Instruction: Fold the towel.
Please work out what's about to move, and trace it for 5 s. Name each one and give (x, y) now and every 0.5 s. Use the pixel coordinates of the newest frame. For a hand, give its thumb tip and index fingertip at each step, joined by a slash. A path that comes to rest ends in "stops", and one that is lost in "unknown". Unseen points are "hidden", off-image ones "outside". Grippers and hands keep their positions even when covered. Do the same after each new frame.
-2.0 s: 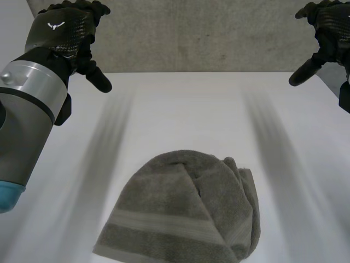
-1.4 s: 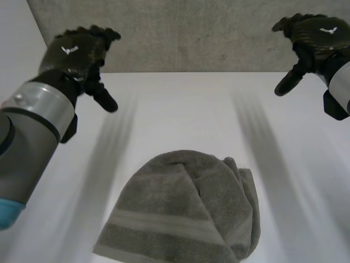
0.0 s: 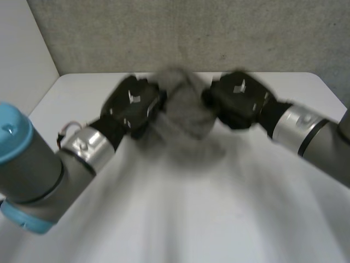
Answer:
gray towel: (178, 112) (174, 109) (170, 105) (167, 101) (172, 154) (167, 156) (161, 158) (152, 56) (170, 122) (175, 141) (175, 137)
left robot hand: (152, 122)/(165, 96) (141, 109)/(152, 86) (130, 97)/(139, 76) (119, 85)/(127, 66) (116, 154)/(125, 137) (107, 152)/(116, 135) (98, 151)/(106, 133) outside (101, 167)/(110, 151) (97, 141)/(105, 129) (93, 120)/(100, 111)
right robot hand: (213, 112)/(203, 100) (211, 98)/(201, 84) (209, 84)/(198, 69) (207, 70)/(196, 54) (207, 163)/(195, 153) (223, 154)/(213, 144) (240, 145)/(231, 135) (288, 39)/(275, 28) (274, 122)/(263, 112) (257, 157)/(234, 134) (238, 166)/(211, 136)

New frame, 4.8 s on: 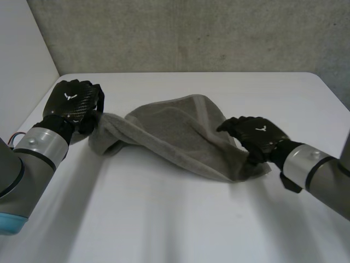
gray towel: (175, 139) (174, 135) (170, 138) (168, 113) (161, 78) (165, 87) (180, 122) (183, 130) (183, 131) (183, 131) (177, 131)
left robot hand: (94, 122)/(101, 112) (92, 118)/(99, 109) (88, 121)/(96, 112) (89, 93)/(98, 82) (88, 78)/(96, 64) (86, 99)/(93, 85) (88, 130)/(94, 115) (88, 139)/(94, 123) (86, 138)/(91, 122) (86, 139)/(91, 122) (92, 149)/(98, 133)
right robot hand: (249, 163)/(217, 130) (221, 172)/(203, 146) (227, 156)/(214, 136) (241, 92)/(227, 75) (236, 70)/(222, 51) (237, 108)/(222, 86) (246, 158)/(229, 133) (237, 172)/(227, 146) (237, 176)/(227, 154) (236, 173)/(229, 157) (254, 152)/(248, 143)

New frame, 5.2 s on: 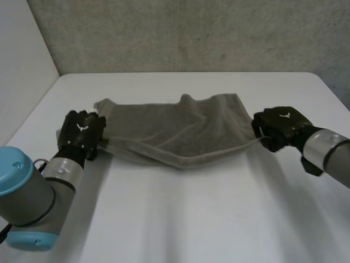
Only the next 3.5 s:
gray towel: (173, 131) (179, 145) (174, 146) (174, 146) (174, 147) (179, 146) (185, 144) (189, 143)
left robot hand: (95, 154)/(102, 138) (87, 179)/(109, 131) (83, 159)/(98, 135) (75, 170)/(87, 152) (71, 170)/(82, 157) (74, 155)/(84, 143) (79, 138)/(87, 125) (81, 128)/(88, 113)
right robot hand: (264, 142)/(256, 135) (274, 167)/(266, 161) (270, 172)/(263, 167) (269, 175)/(262, 169) (272, 171)/(264, 166) (276, 152)/(269, 147) (280, 129)/(273, 123) (283, 115)/(275, 109)

